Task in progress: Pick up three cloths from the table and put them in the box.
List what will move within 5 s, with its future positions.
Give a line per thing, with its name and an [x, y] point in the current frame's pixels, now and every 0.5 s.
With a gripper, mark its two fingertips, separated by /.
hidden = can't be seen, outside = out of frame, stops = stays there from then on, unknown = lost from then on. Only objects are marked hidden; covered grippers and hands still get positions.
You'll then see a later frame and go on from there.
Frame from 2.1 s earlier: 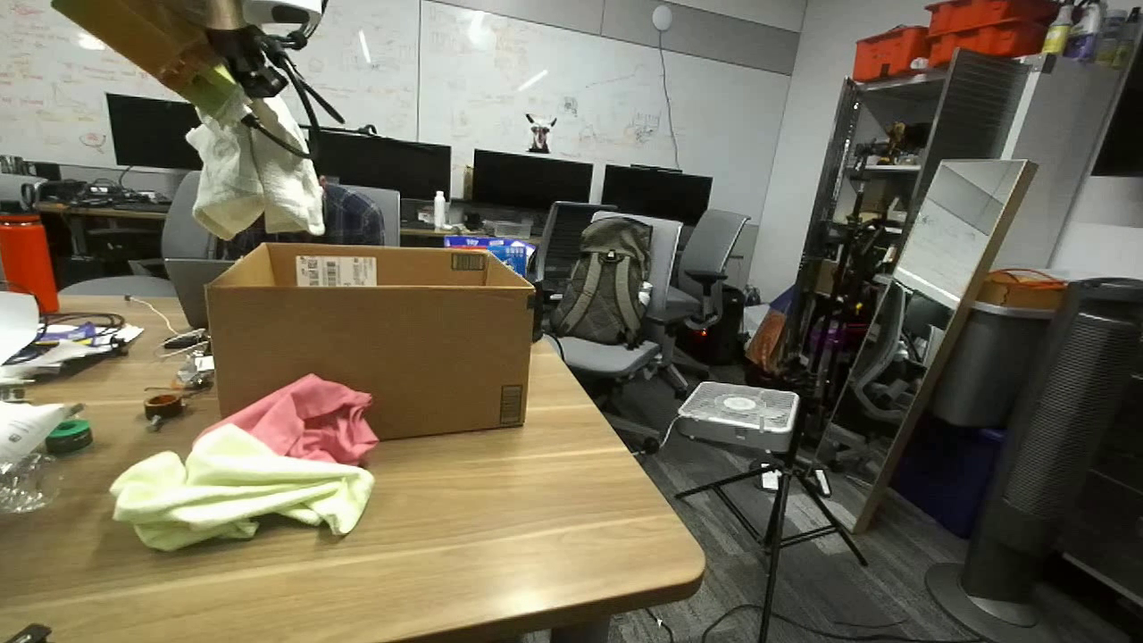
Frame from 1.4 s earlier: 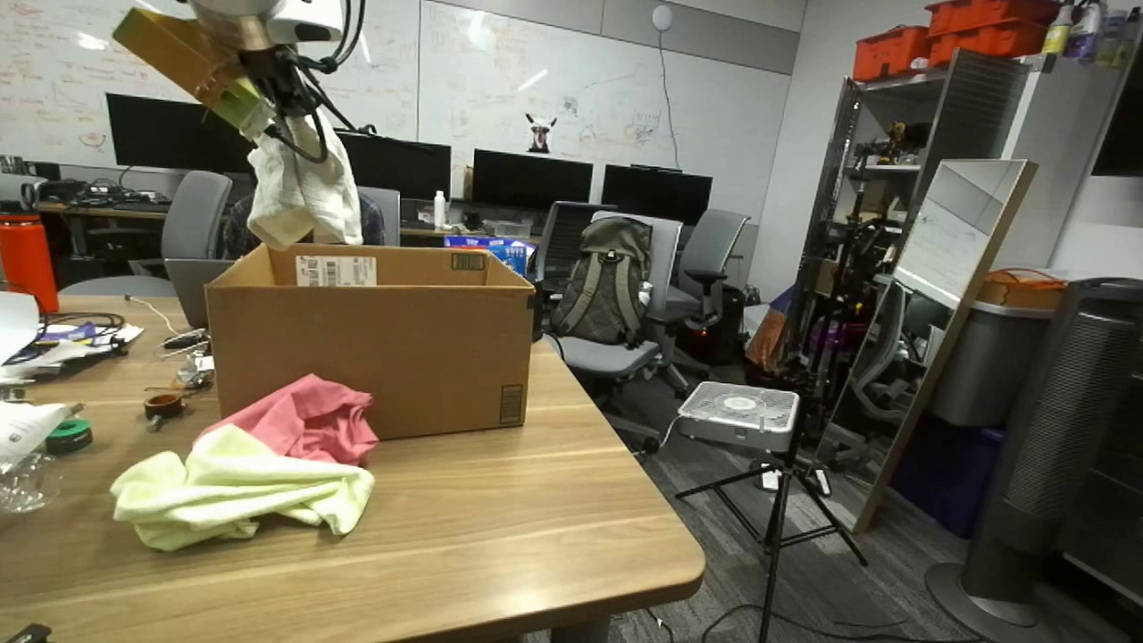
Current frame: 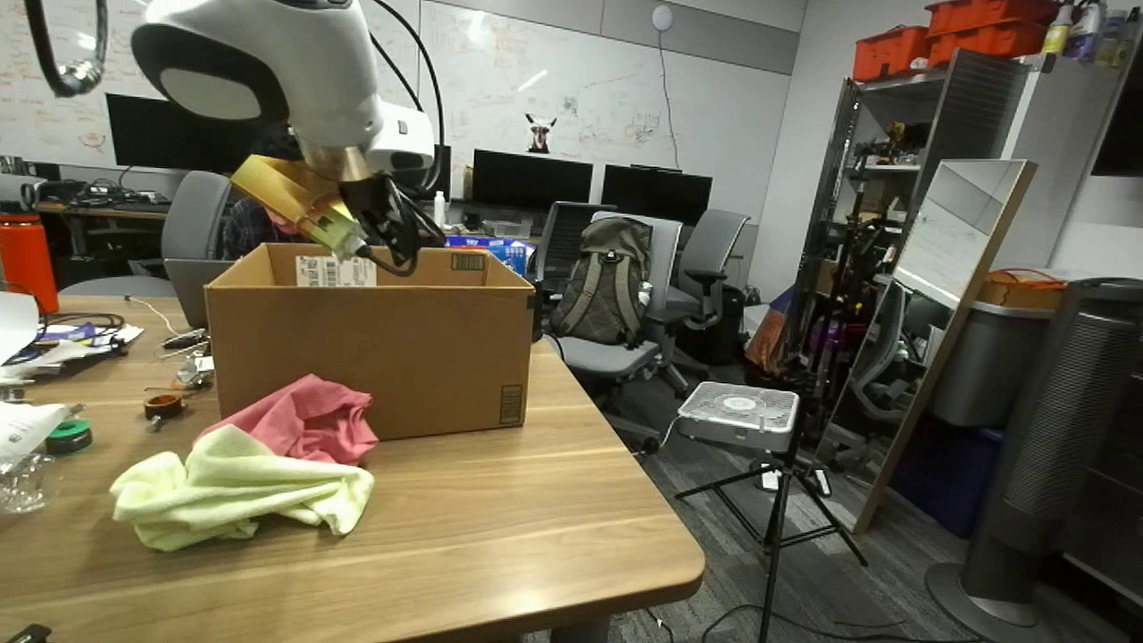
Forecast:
gripper: [400, 262]/[351, 230] [431, 301]/[377, 270] [445, 352]/[378, 328] [412, 326]/[333, 313] [379, 362]/[293, 354] [351, 404]/[261, 397] [319, 434]/[224, 425] [291, 455]/[195, 443] [257, 468]/[161, 453] [231, 474]/[132, 458] [211, 483]/[108, 469]

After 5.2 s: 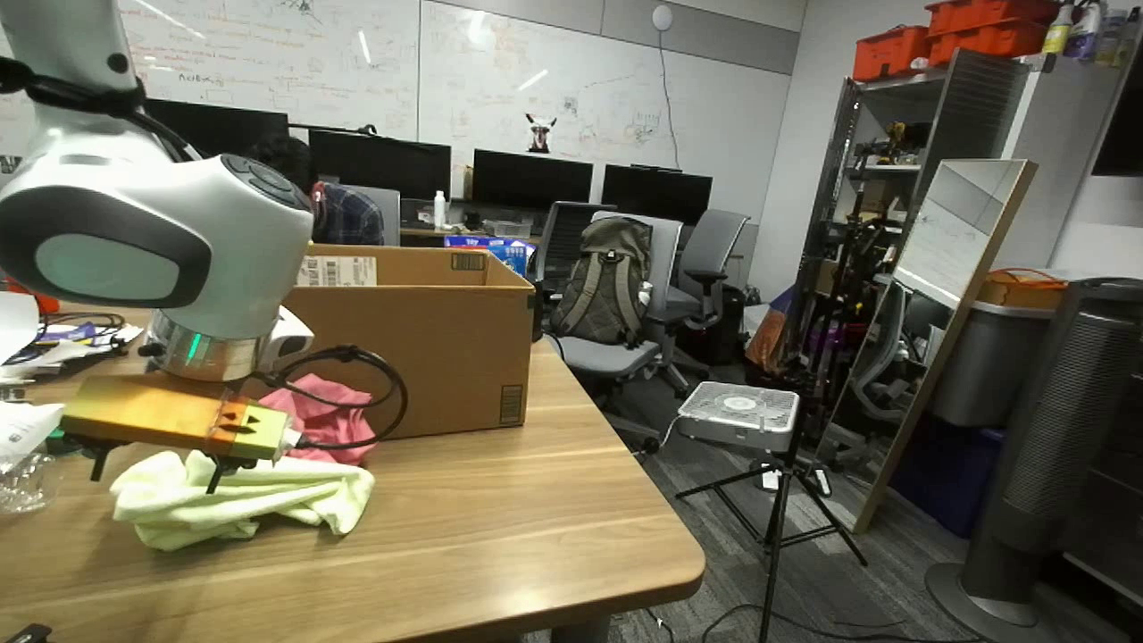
light green cloth: [239, 489] [239, 489] [239, 489] [239, 489] [240, 489] [241, 489] [243, 489] [236, 490] [217, 493] [206, 493] [198, 483]
gripper: [207, 485]/[104, 474] [217, 465]/[114, 464] [224, 437]/[124, 447] [230, 433]/[132, 449] [251, 456]/[158, 477] [234, 499]/[138, 525] [211, 522]/[112, 551] [187, 518]/[84, 545] [163, 501]/[92, 515] [144, 488]/[132, 490] [147, 459]/[139, 459]

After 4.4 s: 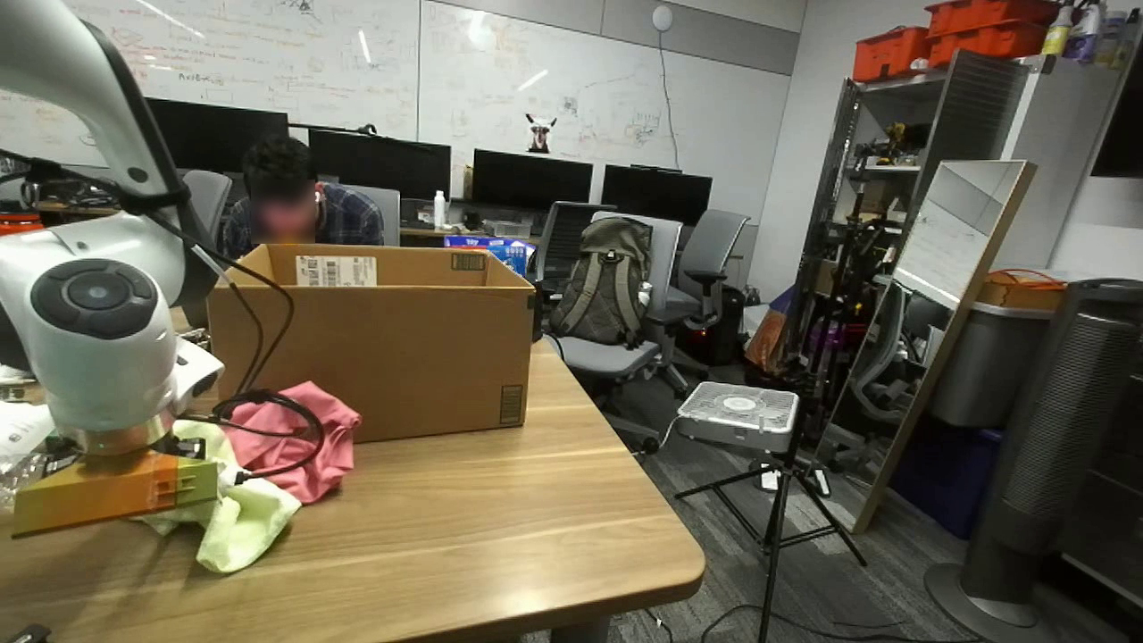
light green cloth: [207, 495] [200, 485] [191, 470] [191, 413] [177, 357] [175, 278] [173, 206] [193, 171] [233, 151] [266, 147] [274, 202]
gripper: [147, 491]/[124, 495] [146, 469]/[139, 470] [144, 389]/[140, 388] [174, 289]/[171, 288] [203, 212]/[201, 210] [194, 118]/[192, 116] [163, 22]/[160, 20] outside outside [275, 1]/outside [297, 47]/[296, 45]

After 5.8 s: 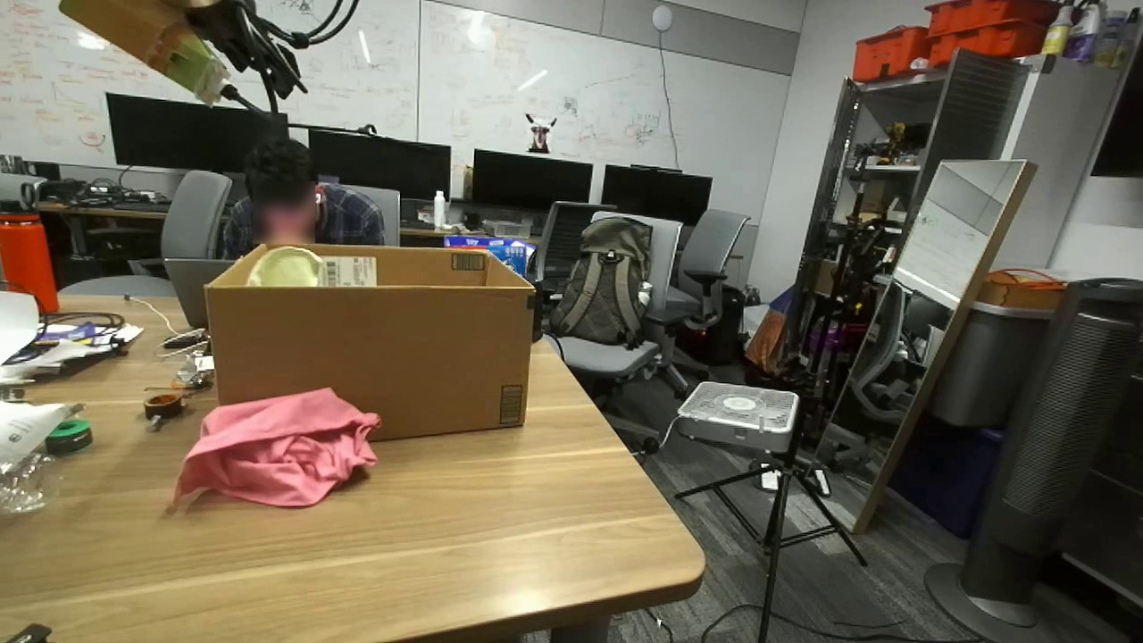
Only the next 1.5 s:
gripper: [286, 92]/[247, 68] [341, 134]/[287, 104] [341, 206]/[292, 177] [424, 176]/[374, 143]

